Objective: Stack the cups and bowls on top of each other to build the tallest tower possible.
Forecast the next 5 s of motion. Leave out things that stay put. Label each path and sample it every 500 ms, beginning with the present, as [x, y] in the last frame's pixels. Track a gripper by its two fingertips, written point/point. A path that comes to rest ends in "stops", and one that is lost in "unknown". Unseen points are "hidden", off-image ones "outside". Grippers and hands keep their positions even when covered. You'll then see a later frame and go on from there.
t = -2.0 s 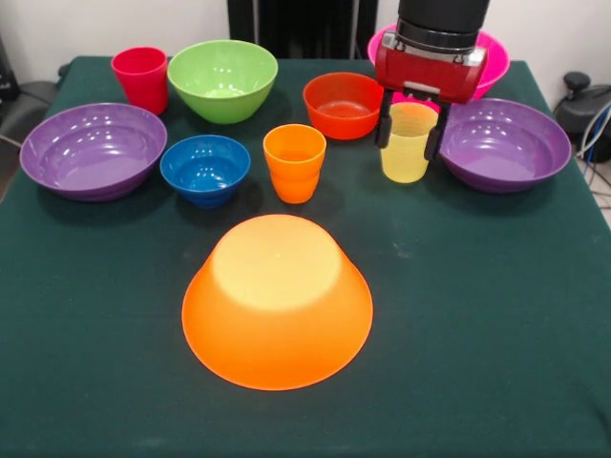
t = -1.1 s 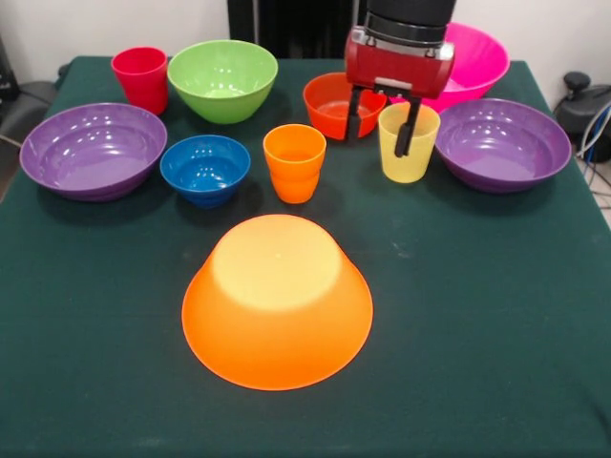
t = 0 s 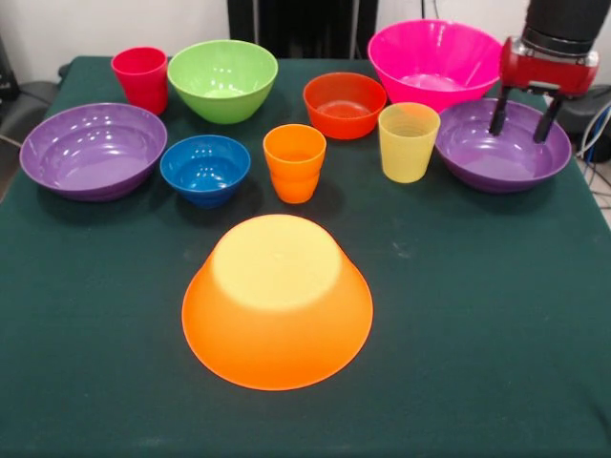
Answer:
purple shallow bowl: [503, 145] [503, 145] [512, 143] [521, 140] [521, 139] [521, 139] [523, 139] [523, 139] [525, 138] [523, 145] [528, 146]
gripper: [537, 141]/[504, 135] [559, 140]/[527, 134] [578, 150]/[545, 143] [583, 154]/[550, 148] [582, 156]/[549, 150] [584, 157]/[549, 151] [600, 151]/[563, 145] [598, 152]/[563, 146] [600, 153]/[566, 146] [598, 156]/[567, 149] [593, 158]/[564, 151]

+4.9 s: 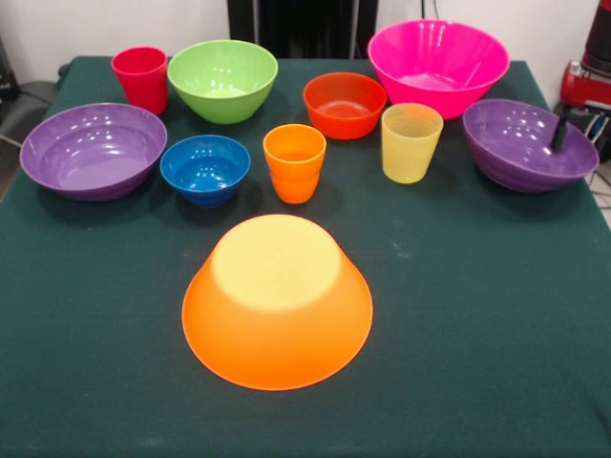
purple shallow bowl: [530, 146] [512, 143] [506, 106] [518, 87] [529, 94] [505, 105] [360, 116] [248, 164] [256, 199] [261, 216] [263, 219]
gripper: [594, 158]/[564, 150] [579, 149]/[574, 148] [574, 110]/[574, 110] [595, 88]/[595, 88] outside [592, 105]/[592, 105] [456, 116]/[456, 116] [344, 182]/[344, 182] [341, 235]/[341, 235] [346, 240]/[346, 240] [346, 243]/[346, 243]

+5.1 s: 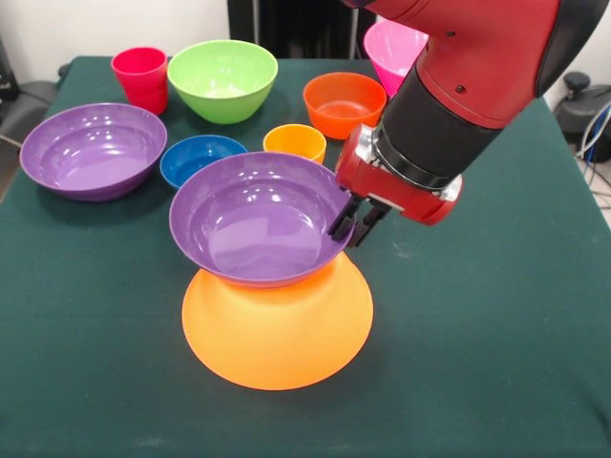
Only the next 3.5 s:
purple shallow bowl: [263, 219] [264, 220] [271, 224] [279, 234] [282, 239] stops
gripper: [347, 243]/[347, 243] [348, 244]/[348, 244] [359, 249]/[359, 249] [368, 262]/[368, 262] [391, 281]/[352, 269] [395, 272]/[357, 260] [395, 217]/[356, 204] [394, 179]/[356, 168]

